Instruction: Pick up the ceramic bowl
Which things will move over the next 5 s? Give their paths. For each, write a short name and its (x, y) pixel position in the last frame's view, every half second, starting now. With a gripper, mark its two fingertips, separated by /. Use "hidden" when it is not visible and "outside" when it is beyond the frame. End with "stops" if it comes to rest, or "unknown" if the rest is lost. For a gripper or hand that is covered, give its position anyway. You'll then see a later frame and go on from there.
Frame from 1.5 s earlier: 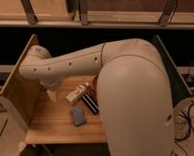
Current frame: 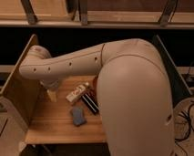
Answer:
robot's right gripper: (57, 102)/(65, 81) (57, 102)/(65, 81) (61, 91)/(66, 69) (64, 82)/(68, 61) (74, 86)/(82, 65) (94, 96)/(108, 81) (97, 98)/(112, 84) (94, 98)/(107, 83) (104, 97)/(115, 83) (102, 99)/(113, 85) (100, 100)/(108, 86)

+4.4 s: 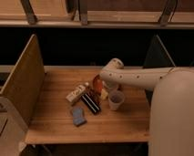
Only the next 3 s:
orange ceramic bowl: (106, 84) (106, 84) (106, 84) (107, 83) (110, 79) (116, 76) (115, 75)
robot's right gripper: (103, 98)/(113, 84) (100, 100)/(109, 86) (100, 101)/(107, 87) (102, 96)/(106, 89) (104, 89)/(105, 88) (106, 84)/(107, 83) (106, 84)/(106, 83)

